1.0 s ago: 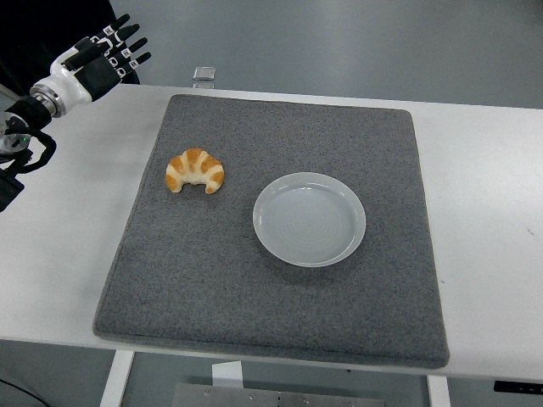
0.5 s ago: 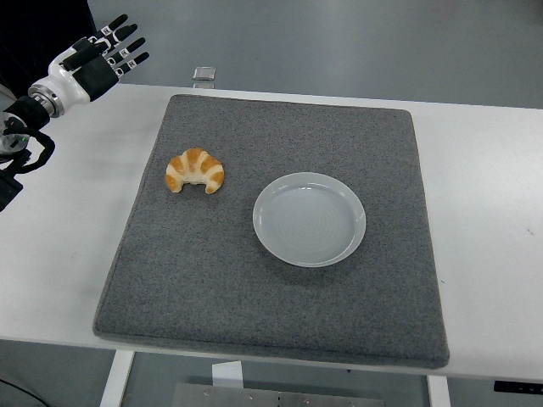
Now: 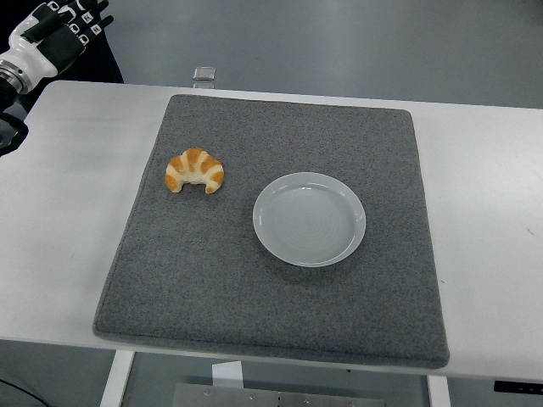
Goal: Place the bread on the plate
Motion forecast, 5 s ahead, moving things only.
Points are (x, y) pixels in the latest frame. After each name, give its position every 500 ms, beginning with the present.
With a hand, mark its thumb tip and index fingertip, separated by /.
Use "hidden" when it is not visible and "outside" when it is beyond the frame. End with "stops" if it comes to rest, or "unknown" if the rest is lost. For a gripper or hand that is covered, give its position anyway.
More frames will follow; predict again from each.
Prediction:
croissant bread: (195, 170) (195, 170) (195, 170) (195, 170) (195, 170) (195, 170) (195, 170) (195, 169) (196, 159) (179, 78) (197, 34)
black and white robot hand: (70, 16)/(90, 0) (79, 21)/(92, 0) (126, 32)/(120, 1) (155, 88)/(164, 24) (177, 149)/(196, 86) (190, 178)/(212, 120) (199, 192)/(221, 138) (200, 189)/(221, 146) (204, 173)/(219, 148) (187, 94)/(204, 67) (204, 54)/(226, 23)

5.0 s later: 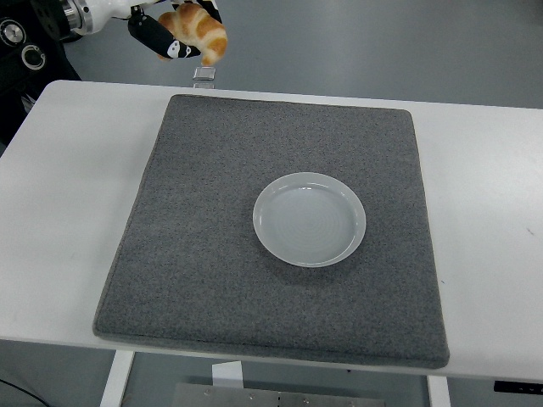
croissant bread: (193, 33) (277, 56) (306, 83) (307, 147) (304, 188) (300, 204) (300, 211) stops
black and white robot hand: (200, 53)/(221, 22) (282, 76)/(309, 47) (309, 102)/(339, 76) (310, 163)/(340, 143) (305, 202)/(333, 184) (302, 218)/(328, 201) (302, 224)/(328, 208) (295, 226)/(344, 182) (289, 193)/(335, 131) (270, 113)/(290, 44) (212, 44)/(220, 2)

